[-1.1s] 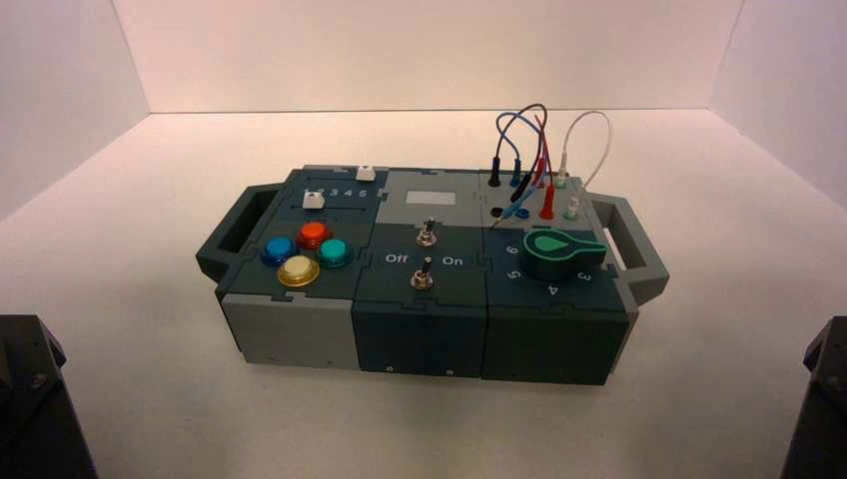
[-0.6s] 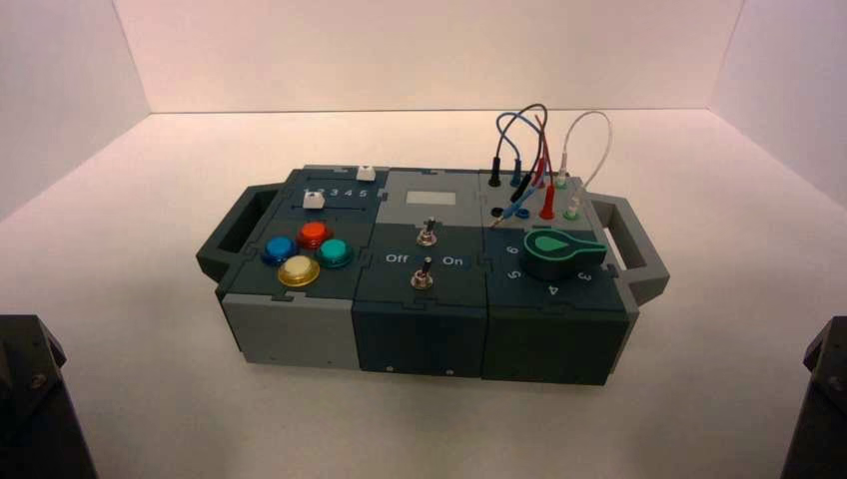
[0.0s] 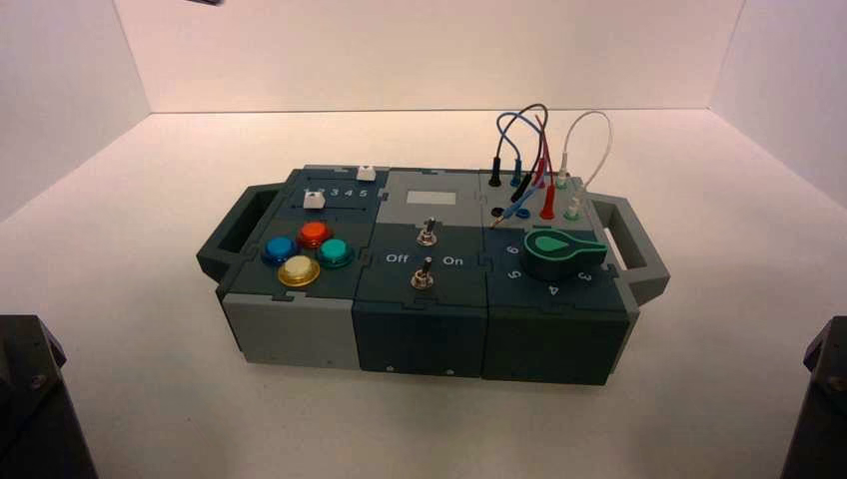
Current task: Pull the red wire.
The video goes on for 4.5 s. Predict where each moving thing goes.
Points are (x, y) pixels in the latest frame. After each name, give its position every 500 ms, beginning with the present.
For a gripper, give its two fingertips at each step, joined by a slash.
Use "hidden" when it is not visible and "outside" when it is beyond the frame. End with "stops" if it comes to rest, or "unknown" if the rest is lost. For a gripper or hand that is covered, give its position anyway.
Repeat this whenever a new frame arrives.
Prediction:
robot's left gripper: outside (308, 68)/(308, 68) (394, 146)/(395, 146) (418, 167)/(418, 167) (425, 183)/(425, 183) (427, 180)/(428, 180) stops
robot's right gripper: outside (702, 31)/(702, 31) (661, 82)/(664, 83) (585, 131)/(662, 142) (574, 165)/(644, 169) (547, 181)/(616, 180) (536, 195)/(598, 188) (525, 203)/(586, 193) (527, 210)/(572, 201) (542, 202)/(557, 199)

